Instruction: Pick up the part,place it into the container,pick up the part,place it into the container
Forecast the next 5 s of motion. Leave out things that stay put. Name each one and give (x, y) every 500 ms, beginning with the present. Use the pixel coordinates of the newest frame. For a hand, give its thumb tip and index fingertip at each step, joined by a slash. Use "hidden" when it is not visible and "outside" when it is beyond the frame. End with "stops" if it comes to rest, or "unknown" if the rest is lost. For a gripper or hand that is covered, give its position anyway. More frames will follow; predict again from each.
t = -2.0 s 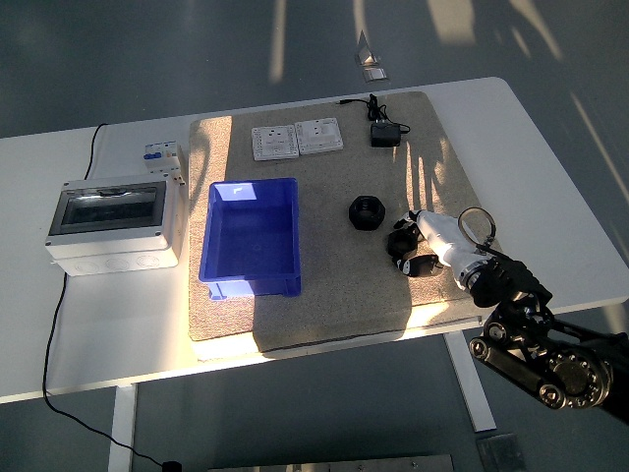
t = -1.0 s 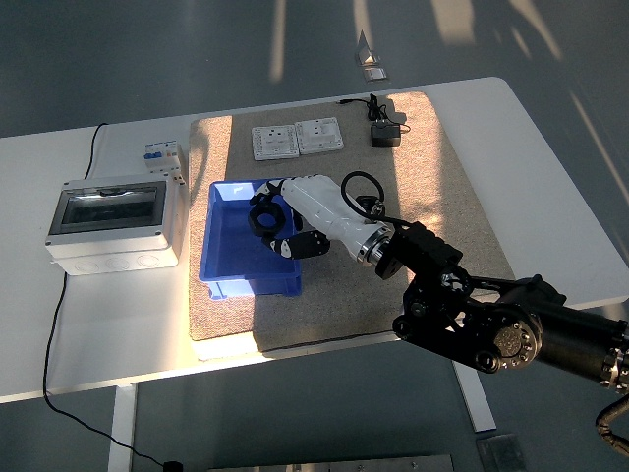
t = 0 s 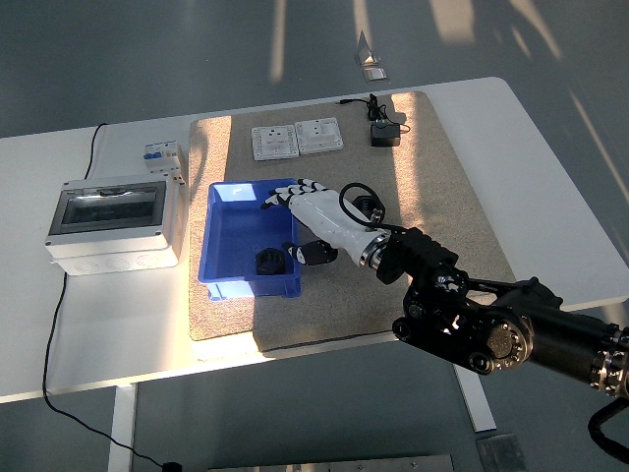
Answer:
black hex nut: (367, 212) (367, 212) (367, 212) (365, 214) (358, 223) (359, 228) (365, 228) stops
white and black robot hand: (284, 245)/(261, 206) (345, 220)/(338, 182) (355, 236)/(357, 187) (350, 242)/(350, 197) (344, 248)/(342, 207) (346, 245)/(340, 214) (354, 235)/(348, 207) (345, 217)/(334, 195) (301, 204)/(287, 192) (334, 231)/(337, 157) (351, 251)/(359, 180)

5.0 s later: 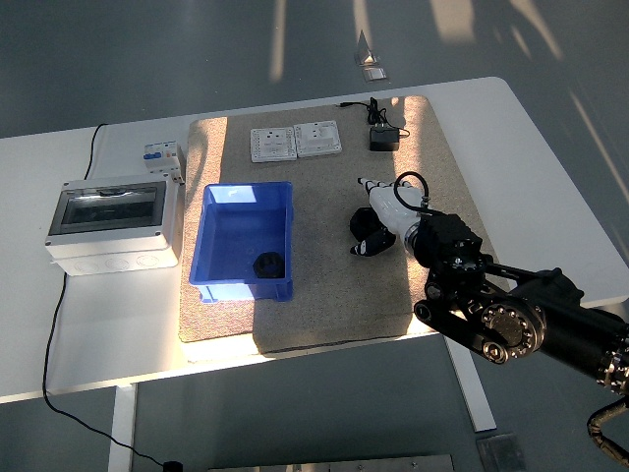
black hex nut: (368, 225) (368, 225) (327, 190) (263, 233) (248, 262) (225, 265) stops
white and black robot hand: (351, 251)/(359, 180) (357, 247)/(360, 200) (317, 210)/(317, 169) (260, 256)/(247, 213) (258, 264)/(242, 223) (289, 216)/(281, 173) (446, 186)/(451, 149) (572, 219)/(572, 185) (590, 208)/(591, 183) (594, 206)/(595, 183) (585, 205)/(585, 180)

